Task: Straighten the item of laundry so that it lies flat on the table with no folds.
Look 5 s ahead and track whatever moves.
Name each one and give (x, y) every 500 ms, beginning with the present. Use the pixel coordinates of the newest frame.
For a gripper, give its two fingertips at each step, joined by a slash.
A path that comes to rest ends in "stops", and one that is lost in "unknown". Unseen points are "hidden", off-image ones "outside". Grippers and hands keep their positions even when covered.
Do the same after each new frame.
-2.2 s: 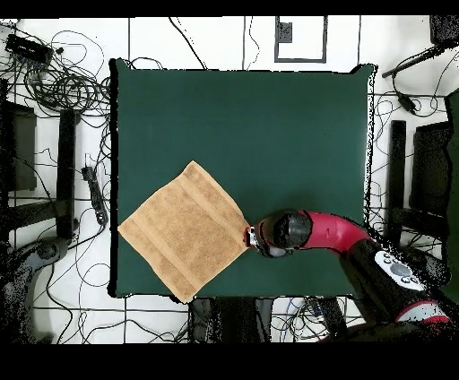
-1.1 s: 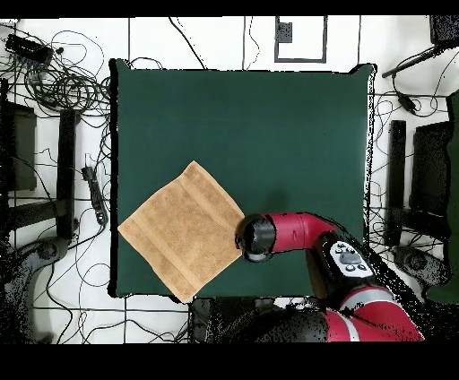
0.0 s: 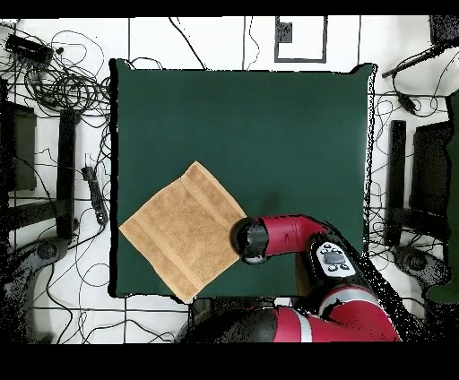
tan towel: (191, 232) (191, 232) (192, 232) (192, 232) (195, 233) (199, 234) (243, 240) (276, 246) stops
gripper: (249, 241)/(262, 240) (249, 241)/(262, 240) (250, 241)/(263, 240) (251, 241)/(264, 240) (252, 241)/(265, 239) (260, 242)/(272, 240) (308, 250)/(321, 250) (333, 259)/(346, 260) (337, 261)/(350, 266) (322, 267)/(334, 273) (312, 264)/(324, 269)

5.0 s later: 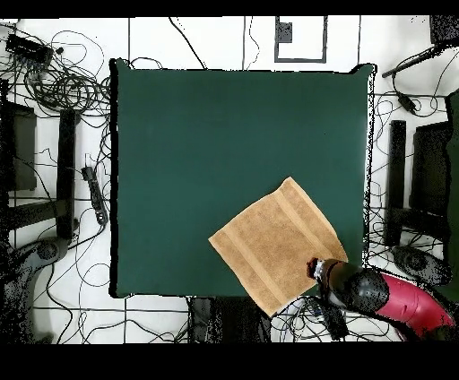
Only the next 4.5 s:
gripper: (312, 264)/(324, 269) (323, 259)/(336, 265) (347, 263)/(362, 270) (362, 259)/(377, 266) (378, 259)/(395, 268) (390, 256)/(406, 265) (393, 248)/(409, 257) (395, 249)/(412, 258) (394, 245)/(411, 254) unknown

